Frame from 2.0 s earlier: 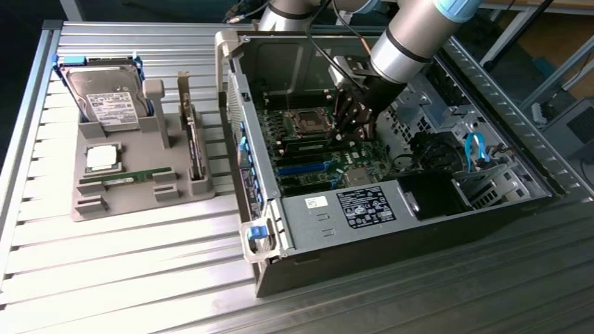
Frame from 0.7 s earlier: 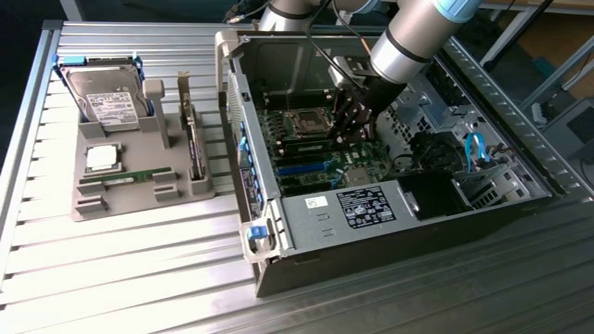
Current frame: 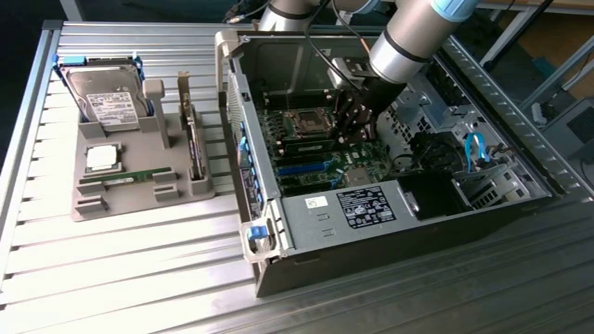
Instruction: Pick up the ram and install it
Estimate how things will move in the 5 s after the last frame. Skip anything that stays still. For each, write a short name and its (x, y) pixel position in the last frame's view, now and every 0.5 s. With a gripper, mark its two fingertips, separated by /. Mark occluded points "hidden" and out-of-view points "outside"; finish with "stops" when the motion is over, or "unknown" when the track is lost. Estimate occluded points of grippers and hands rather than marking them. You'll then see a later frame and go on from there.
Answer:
black robot gripper: (329, 138)/(331, 142) (333, 137)/(335, 141) (337, 134)/(339, 138) (343, 128)/(345, 132) (348, 122)/(350, 126) (350, 118)/(352, 122) (353, 114)/(355, 118) (355, 110)/(357, 114) (355, 108)/(357, 111) (351, 108)/(353, 112) (347, 108)/(349, 112)

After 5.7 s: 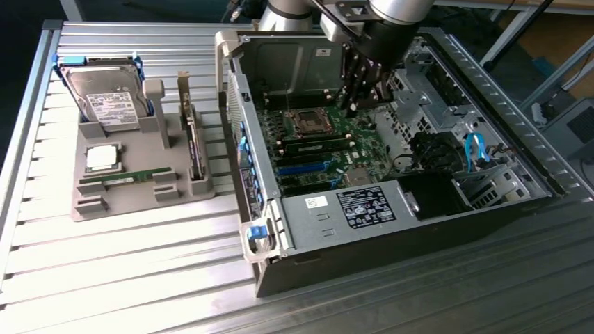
black robot gripper: (342, 109)/(343, 112) (340, 109)/(342, 112) (339, 109)/(341, 112) (338, 109)/(340, 112) (338, 109)/(339, 112) (337, 109)/(339, 112) (336, 109)/(338, 112) (338, 108)/(340, 112) (344, 108)/(346, 112) (350, 107)/(352, 111) (356, 107)/(358, 111)

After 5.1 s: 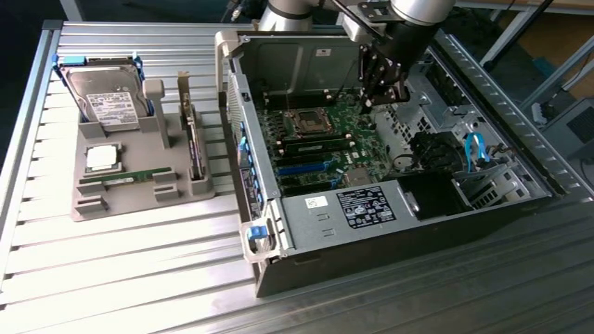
black robot gripper: (357, 107)/(359, 110) (362, 106)/(364, 109) (363, 107)/(364, 111) (362, 109)/(364, 113) (359, 114)/(361, 118) (357, 118)/(359, 122) (354, 123)/(356, 126) (352, 127)/(354, 131) (349, 130)/(351, 134) stops

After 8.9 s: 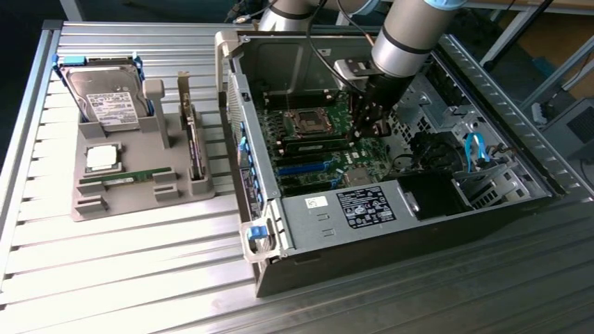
black robot gripper: (347, 135)/(349, 139) (348, 134)/(350, 137) (349, 132)/(351, 136) (350, 130)/(352, 134) (351, 128)/(353, 132) (349, 128)/(350, 132) (339, 129)/(341, 133) (327, 130)/(329, 134) (313, 131)/(315, 135) (301, 133)/(303, 136) (297, 133)/(299, 136)

